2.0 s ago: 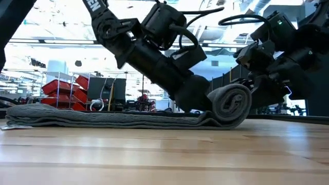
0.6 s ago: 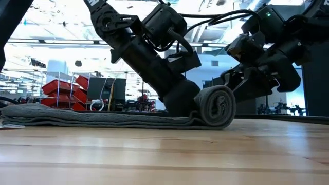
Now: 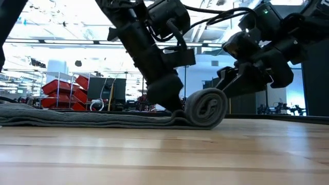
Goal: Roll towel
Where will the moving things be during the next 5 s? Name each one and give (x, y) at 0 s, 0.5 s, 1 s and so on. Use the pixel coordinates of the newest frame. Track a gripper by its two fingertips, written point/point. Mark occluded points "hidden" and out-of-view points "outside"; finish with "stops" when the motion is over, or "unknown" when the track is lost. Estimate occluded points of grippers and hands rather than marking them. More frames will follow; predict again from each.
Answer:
gray towel: (121, 115) (109, 116) (102, 116) (102, 115) (100, 115) (99, 115) (98, 115) (97, 116) (98, 116) (100, 116) (103, 116)
left gripper: (184, 114)/(180, 113) (167, 110)/(168, 109) (132, 119)/(137, 117) (146, 121)/(149, 119) (146, 121)/(151, 118) (146, 117)/(151, 113) (149, 106)/(153, 102) (152, 95)/(155, 91) (155, 92)/(157, 88) (159, 99)/(162, 96) (164, 107)/(166, 104)
right gripper: (215, 99)/(210, 96) (206, 109)/(201, 105) (195, 104)/(191, 100) (192, 100)/(188, 96) (185, 98)/(180, 94) (176, 102)/(171, 98) (173, 104)/(169, 100) (170, 105)/(166, 101) (168, 105)/(164, 101) (165, 102)/(162, 98) (162, 98)/(160, 96)

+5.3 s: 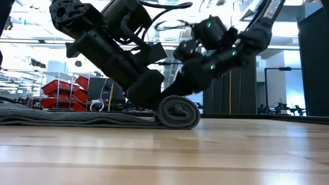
right gripper: (160, 96)/(159, 94) (170, 97)/(168, 95) (164, 82)/(163, 80) (165, 87)/(164, 85) (169, 92)/(167, 89) (179, 54)/(177, 51) (182, 51)/(180, 48) (181, 60)/(179, 57) (174, 80)/(173, 77) (168, 99)/(167, 97) (174, 96)/(173, 94)

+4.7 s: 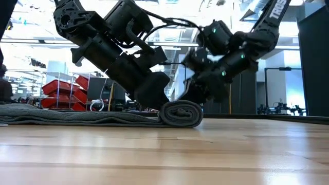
left gripper: (172, 112)/(174, 109) (173, 112)/(175, 109) (173, 112)/(175, 109) (173, 112)/(175, 109) (177, 108)/(178, 105) (172, 105)/(174, 103) (158, 113)/(160, 111) (161, 118)/(164, 116) (164, 118)/(167, 115) (167, 117)/(170, 115) (167, 118)/(170, 116)
right gripper: (176, 105)/(174, 103) (176, 93)/(174, 91) (182, 97)/(181, 95) (180, 104)/(178, 101) (181, 109)/(179, 104) (183, 112)/(180, 107) (183, 112)/(180, 107) (185, 112)/(182, 107) (188, 112)/(185, 107) (192, 112)/(188, 107) (196, 116)/(192, 112)

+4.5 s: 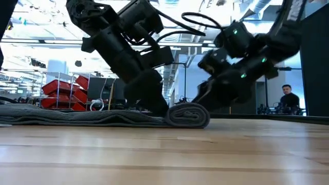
left gripper: (167, 117)/(170, 115) (167, 118)/(170, 116) (167, 120)/(171, 117) (168, 121)/(171, 118) (161, 117)/(163, 115) (155, 117)/(158, 114) (152, 118)/(156, 116) (151, 118)/(155, 116) (151, 118)/(154, 116) (151, 116)/(154, 114) (154, 108)/(156, 106)
right gripper: (192, 112)/(188, 107) (196, 116)/(192, 112) (200, 121)/(196, 117) (204, 125)/(199, 121) stops

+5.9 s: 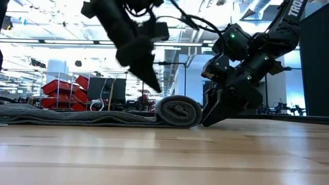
gray towel: (106, 115) (108, 115) (111, 114) (109, 114) (106, 113) (104, 112) (101, 112) (96, 112) (94, 112) stops
left gripper: (159, 93)/(161, 91) (159, 114)/(162, 111) (163, 121)/(166, 118) (163, 120)/(167, 117) (162, 119)/(165, 116) (159, 118)/(163, 115) (155, 118)/(159, 115) (147, 118)/(151, 115) (144, 118)/(148, 115) (133, 117)/(138, 115) (132, 100)/(135, 98)
right gripper: (205, 126)/(199, 123) (205, 126)/(198, 123) (200, 121)/(195, 117) (192, 114)/(188, 110) (185, 108)/(182, 104) (182, 103)/(179, 99) (176, 97)/(174, 94) (167, 91)/(165, 88) (159, 92)/(157, 89) (152, 100)/(151, 96) (152, 103)/(150, 99)

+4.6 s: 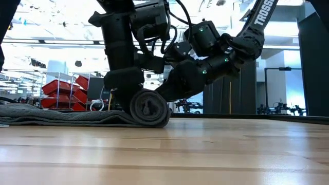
left gripper: (131, 117)/(135, 115) (136, 97)/(140, 95) (144, 95)/(147, 92) (130, 114)/(133, 111) (131, 110)/(134, 107) (138, 97)/(141, 94) (141, 105)/(145, 102) (142, 112)/(147, 108) (139, 114)/(144, 109) (136, 115)/(142, 110) (133, 116)/(140, 111)
right gripper: (151, 101)/(150, 97) (153, 103)/(151, 99) (153, 103)/(151, 99) (152, 100)/(150, 98) (145, 104)/(143, 100) (147, 104)/(145, 101) (147, 104)/(145, 100) (147, 104)/(145, 100) (147, 106)/(145, 102) (147, 107)/(145, 104) (148, 109)/(145, 105)

